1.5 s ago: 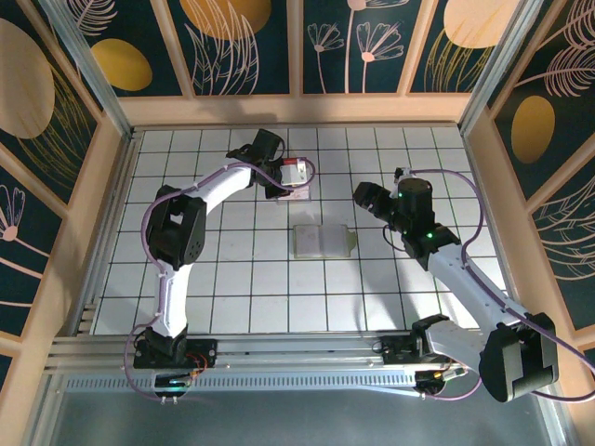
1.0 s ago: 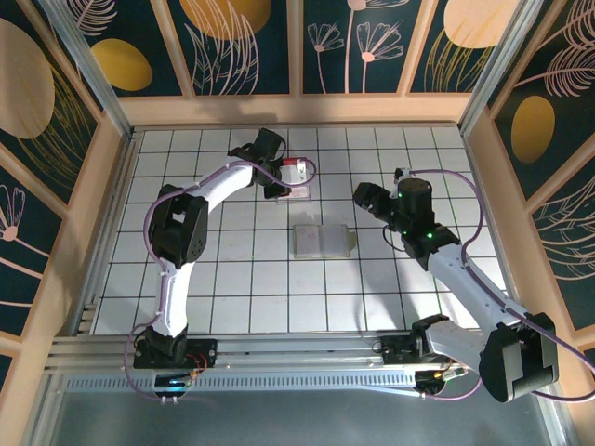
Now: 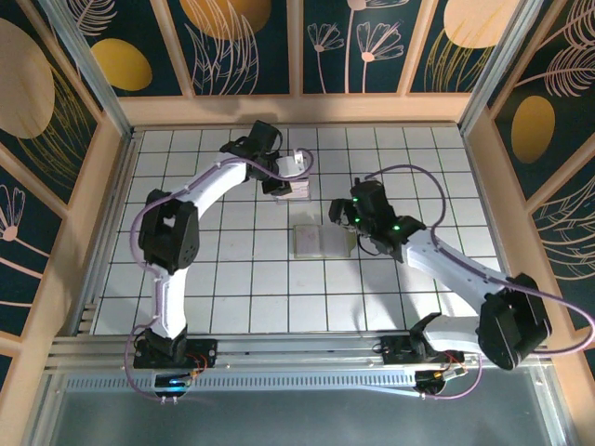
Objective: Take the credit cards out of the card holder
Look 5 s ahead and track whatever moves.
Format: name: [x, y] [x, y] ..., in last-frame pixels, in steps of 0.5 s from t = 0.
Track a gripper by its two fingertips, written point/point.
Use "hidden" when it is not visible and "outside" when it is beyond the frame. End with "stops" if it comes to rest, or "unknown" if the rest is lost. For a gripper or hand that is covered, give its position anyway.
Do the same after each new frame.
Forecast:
robot's left gripper: [287, 173]/[290, 185] [248, 161]/[273, 186] [214, 172]/[249, 177] [210, 172]/[245, 174] [210, 170]/[246, 173] [212, 171]/[247, 173] [204, 176]/[238, 172] stops
robot's right gripper: [335, 204]/[350, 206] [304, 228]/[317, 227] [297, 240]/[315, 237] [300, 243]/[318, 240] [308, 238]/[320, 236] [312, 236]/[323, 234] [293, 239]/[306, 236] [294, 246]/[309, 242] [297, 243]/[305, 241] [300, 238]/[308, 237] [301, 239]/[312, 237]

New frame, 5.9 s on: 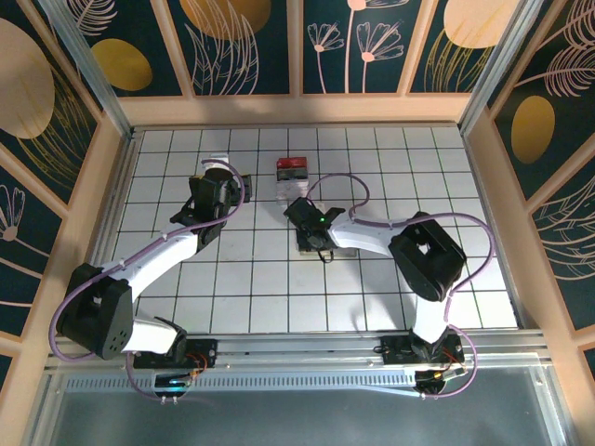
robot's left gripper: [204, 177]/[239, 174] [204, 177]/[239, 174] [210, 175]/[245, 175] [248, 193]/[281, 201] [274, 208]/[304, 220] [293, 209]/[321, 224] [269, 199]/[301, 202] [238, 202]/[270, 195] stops
robot's right gripper: [305, 238]/[318, 236] [311, 238]/[317, 237] [323, 234]/[330, 233] [332, 233]/[341, 233] [333, 232]/[342, 232] [341, 226]/[349, 227] [331, 226]/[339, 227] [303, 239]/[314, 238] [303, 243]/[317, 242] [307, 244]/[316, 243] [317, 238]/[321, 238]

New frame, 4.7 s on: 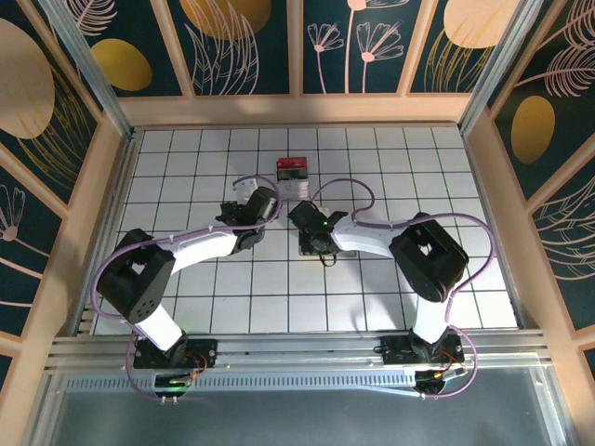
robot's left gripper: [233, 202]/[265, 195] [234, 200]/[266, 193] [234, 199]/[266, 192] [238, 200]/[271, 195] [264, 202]/[297, 205] [275, 215]/[305, 222] stops
robot's right gripper: [310, 242]/[316, 241] [324, 234]/[328, 234] [334, 232]/[343, 233] [342, 232]/[351, 234] [342, 232]/[350, 234] [336, 224]/[348, 226] [334, 222]/[347, 225] [335, 222]/[351, 225] [332, 222]/[343, 224] [332, 222]/[337, 223] [343, 226]/[350, 227]

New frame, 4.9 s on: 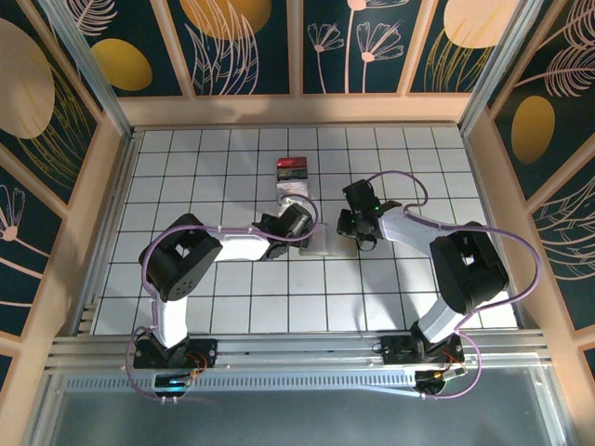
robot's left gripper: [274, 219]/[304, 225] [273, 223]/[304, 227] [271, 224]/[302, 227] [268, 226]/[299, 228] [266, 229]/[297, 232] [267, 231]/[297, 235] [267, 231]/[298, 234] [266, 231]/[297, 234] [265, 229]/[296, 232] stops
robot's right gripper: [342, 225]/[349, 226] [346, 230]/[354, 232] [340, 214]/[348, 215] [325, 221]/[331, 222] [317, 233]/[323, 233] [318, 235]/[326, 236] [314, 236]/[322, 237] [316, 236]/[321, 238] [314, 232]/[318, 234] [315, 231]/[318, 233] [319, 229]/[322, 231]

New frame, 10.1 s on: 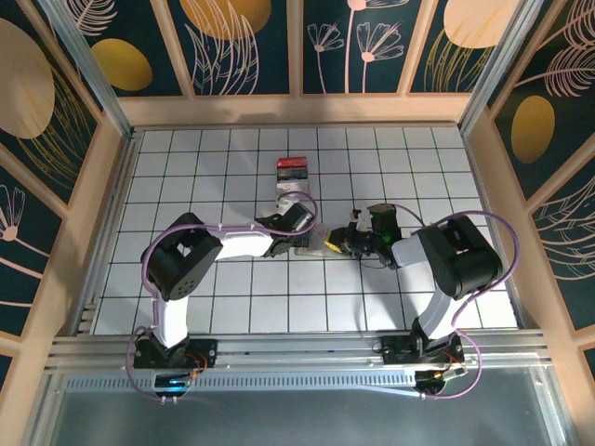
pale pink credit card: [319, 238] [320, 238] [323, 238] [323, 238] [323, 238] [323, 237] [323, 236] [326, 235] [332, 232] [337, 222] [339, 208]
robot's left gripper: [271, 225]/[302, 227] [271, 225]/[302, 227] [271, 225]/[301, 227] [270, 224]/[301, 227] [266, 221]/[297, 224] [282, 222]/[312, 228] [281, 223]/[311, 230] [280, 223]/[310, 229] [277, 222]/[307, 228] [270, 217]/[301, 222] [272, 205]/[305, 207]
robot's right gripper: [325, 237]/[325, 238] [327, 238]/[327, 238] [332, 237]/[332, 237] [334, 240]/[334, 240] [333, 237]/[333, 237] [331, 237]/[331, 237] [327, 233]/[329, 235] [328, 235]/[328, 235] [339, 230]/[339, 230] [343, 219]/[343, 219] [344, 208]/[345, 208]

